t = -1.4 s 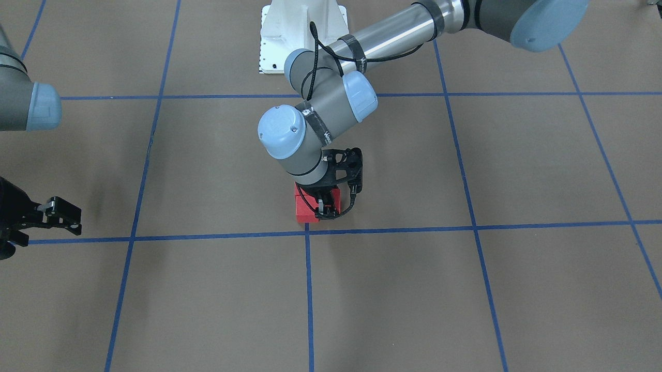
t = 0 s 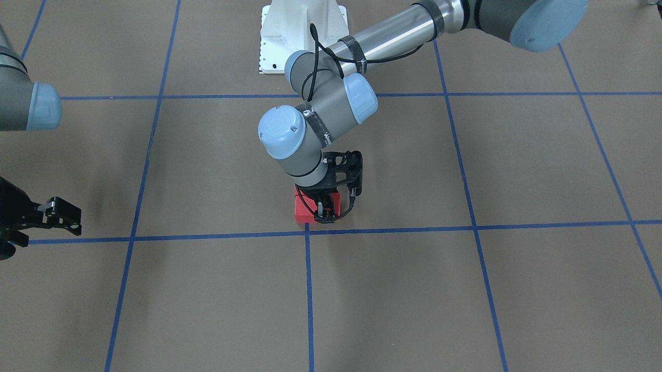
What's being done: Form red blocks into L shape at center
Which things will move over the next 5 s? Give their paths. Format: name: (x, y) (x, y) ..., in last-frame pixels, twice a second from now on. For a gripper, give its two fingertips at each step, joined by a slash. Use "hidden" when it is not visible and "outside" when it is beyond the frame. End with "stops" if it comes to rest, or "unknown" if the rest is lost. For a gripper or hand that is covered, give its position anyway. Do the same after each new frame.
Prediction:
robot's left gripper: (336, 198)/(334, 218) (335, 198)/(334, 218) (334, 197)/(333, 217) (334, 197)/(333, 217) (333, 192)/(331, 220) (338, 189)/(333, 223) (362, 183)/(348, 218) (453, 171)/(423, 194) (571, 159)/(529, 165) outside/(643, 168) outside
robot's right gripper: (78, 231)/(30, 241) (78, 231)/(30, 242) (78, 231)/(30, 242) (79, 231)/(30, 242) (78, 231)/(29, 242) (78, 232)/(29, 243) (74, 231)/(23, 243) (57, 234)/(4, 245) (23, 235)/outside outside outside

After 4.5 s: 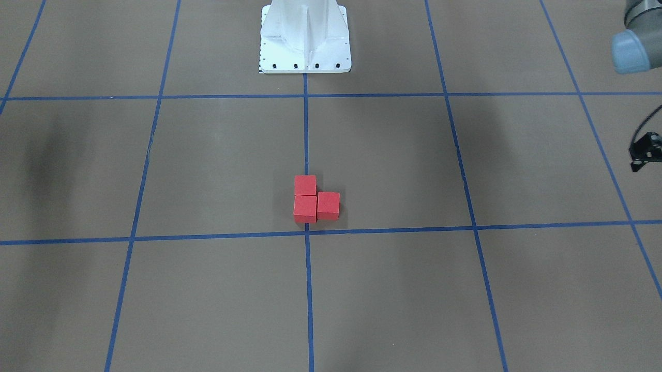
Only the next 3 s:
robot's left gripper: outside/(641, 168) outside outside outside stops

